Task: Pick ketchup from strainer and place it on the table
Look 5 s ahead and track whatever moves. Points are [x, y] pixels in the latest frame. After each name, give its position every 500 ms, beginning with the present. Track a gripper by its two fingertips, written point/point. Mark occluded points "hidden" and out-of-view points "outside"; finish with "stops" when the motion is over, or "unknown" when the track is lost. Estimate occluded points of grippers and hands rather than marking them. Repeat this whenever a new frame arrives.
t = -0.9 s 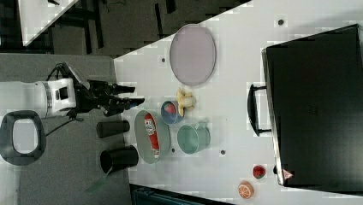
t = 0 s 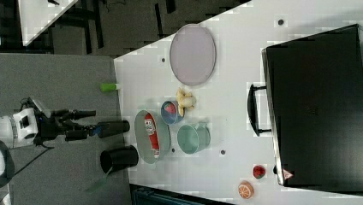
red ketchup bottle: [151, 134] [151, 134] [151, 134] [151, 134] [151, 134] [143, 133] [133, 133] [141, 115] [150, 95] [160, 76] [175, 82]
black robot gripper: [96, 113]/[108, 126] [105, 129]/[116, 136] [115, 144]/[124, 145] [133, 140]/[141, 142] [150, 136]/[157, 139] [145, 135]/[153, 138] [136, 134]/[144, 137] [144, 118]/[153, 120] [154, 101]/[163, 102] [163, 84]/[174, 86] [178, 90]/[189, 91]

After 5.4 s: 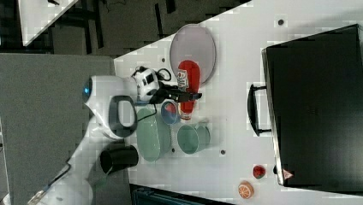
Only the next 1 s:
red ketchup bottle: [188, 87] [200, 100] [212, 112]
black robot gripper: [192, 95]/[202, 96] [197, 100]/[207, 100] [203, 104]/[212, 105]

